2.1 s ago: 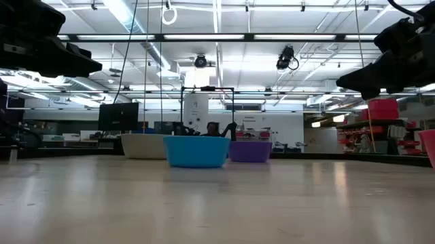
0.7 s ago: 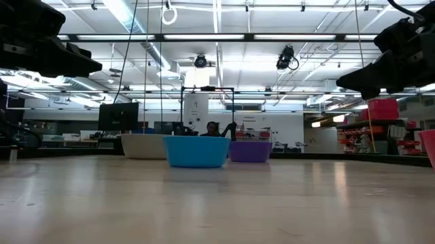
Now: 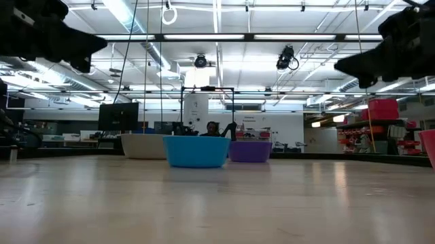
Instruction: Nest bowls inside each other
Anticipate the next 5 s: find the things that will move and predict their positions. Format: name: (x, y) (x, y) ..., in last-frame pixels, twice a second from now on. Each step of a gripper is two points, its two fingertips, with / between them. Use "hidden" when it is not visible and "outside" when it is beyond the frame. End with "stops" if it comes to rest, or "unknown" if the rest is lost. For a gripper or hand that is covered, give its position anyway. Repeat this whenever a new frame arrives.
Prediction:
purple bowl: (250, 151) (250, 151) (250, 151) (250, 151) (250, 151) (229, 131) (208, 110) (173, 106) (158, 119) hidden hidden
robot's left gripper: (106, 43)/(104, 41) (111, 47)/(110, 46) (114, 52)/(113, 51) (112, 74)/(112, 74) (111, 78)/(111, 78) (111, 79)/(111, 79) (112, 80)/(111, 79) (112, 81)/(112, 80) (112, 80)/(112, 80) (112, 80)/(112, 80) (121, 87)/(119, 85)
robot's right gripper: (336, 63)/(333, 66) (329, 54)/(330, 56) (308, 83)/(307, 87) (256, 136)/(257, 139) (243, 141)/(243, 142) (245, 153)/(245, 153) (200, 105)/(200, 105) (159, 112)/(159, 112) (156, 121)/(156, 121) (149, 116)/(154, 118) (144, 67)/(147, 73)

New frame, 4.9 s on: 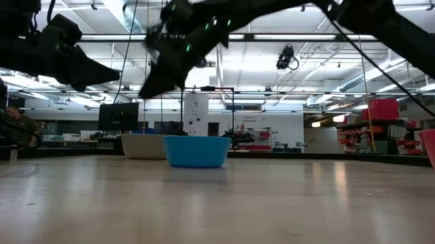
robot's left gripper: (119, 80)/(118, 79) (132, 84)/(130, 80) (144, 81)/(144, 78) (145, 79)/(144, 75) (186, 110)/(187, 108) (199, 130)/(201, 128) (196, 145)/(199, 144) (201, 141)/(202, 141) (200, 134)/(204, 134) (193, 145)/(195, 145) (195, 148)/(195, 148)
robot's right gripper: (142, 93)/(146, 97) (212, 33)/(212, 38) (305, 44)/(302, 49) (338, 67)/(333, 71) (340, 66)/(334, 71) (349, 63)/(339, 70) (349, 68)/(339, 74) (348, 72)/(339, 77) (348, 72)/(339, 78) (348, 77)/(338, 83) (348, 79)/(338, 84)

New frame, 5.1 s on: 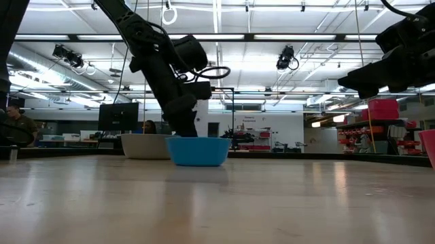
blue bowl: (198, 151) (186, 109) (159, 120) (149, 132) (148, 136) (148, 138) hidden hidden hidden hidden hidden
robot's left gripper: (197, 146)/(197, 146) (182, 99)/(182, 99) (154, 111)/(154, 111) (143, 128)/(143, 128) (140, 127)/(145, 128) (134, 128)/(142, 130) (145, 103)/(151, 102) (76, 80)/(67, 65) (45, 67)/(8, 40) outside outside
robot's right gripper: (348, 79)/(338, 84) (347, 83)/(338, 88) (348, 83)/(338, 88) (348, 83)/(338, 88) (348, 83)/(338, 88) (348, 83)/(338, 88) (348, 83)/(338, 88) (348, 83)/(338, 88) (348, 83)/(338, 89) (349, 92)/(340, 98) (349, 95)/(340, 101)

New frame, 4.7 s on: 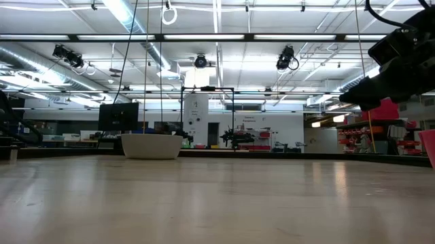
yellow bowl: hidden hidden hidden hidden (133, 103) (163, 103) (151, 125) (144, 138) (144, 141) stops
robot's left gripper: outside outside outside outside (136, 78)/(136, 78) (156, 90)/(156, 90) (138, 117)/(138, 117) (130, 129)/(130, 129) (130, 126)/(139, 124) (162, 72)/(166, 67) (152, 37)/(150, 27)
robot's right gripper: (349, 95)/(340, 101) (349, 95)/(340, 101) (349, 95)/(340, 101) (349, 95)/(340, 101) (350, 95)/(340, 100) (351, 96)/(341, 101) (353, 100)/(342, 104) (353, 99)/(342, 104) (353, 99)/(342, 104) (386, 54)/(363, 67) outside/(344, 20)

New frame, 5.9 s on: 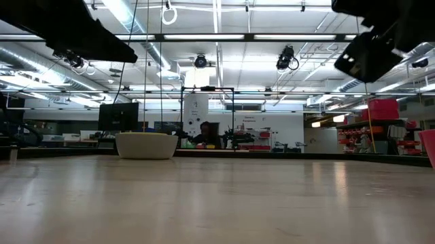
red bowl: (432, 149) (432, 149) (432, 149) (432, 149) (408, 116) (317, 70) (180, 51) (162, 80) (150, 103) (147, 116) (134, 100)
robot's left gripper: (136, 58)/(133, 54) (113, 46)/(106, 40) (74, 45)/(60, 39) (56, 49)/(36, 42) (57, 55)/(38, 50) (57, 58)/(40, 54) (51, 57)/(31, 52) (40, 52)/(15, 44) (36, 51)/(10, 42) (39, 50)/(13, 41) (54, 31)/(41, 23)
robot's right gripper: (400, 58)/(369, 85) outside outside outside outside (244, 87)/(244, 87) (179, 60)/(179, 60) (145, 84)/(145, 84) (164, 111)/(164, 111) (155, 124)/(155, 124) (142, 112)/(142, 112)

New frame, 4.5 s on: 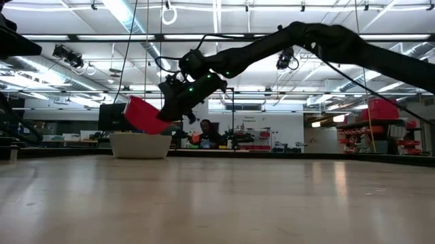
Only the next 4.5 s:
red bowl: (147, 116) (134, 100) (116, 66) (126, 55) (137, 66) (135, 66) (133, 59) (132, 55) stops
robot's left gripper: (39, 50)/(13, 41) (54, 31)/(41, 23) (75, 37)/(71, 30) (109, 61)/(114, 56) (124, 56)/(131, 61) (129, 87)/(134, 93) (129, 87)/(129, 87) (129, 86)/(129, 86) (132, 71)/(132, 72) (132, 65)/(135, 72)
robot's right gripper: (155, 124)/(155, 124) (142, 112)/(142, 112) (135, 71)/(135, 71) (137, 52)/(137, 52) (149, 64)/(150, 64) (146, 62)/(146, 62) (143, 59)/(143, 59) (136, 47)/(137, 47) (145, 50)/(145, 50) (150, 54)/(151, 54)

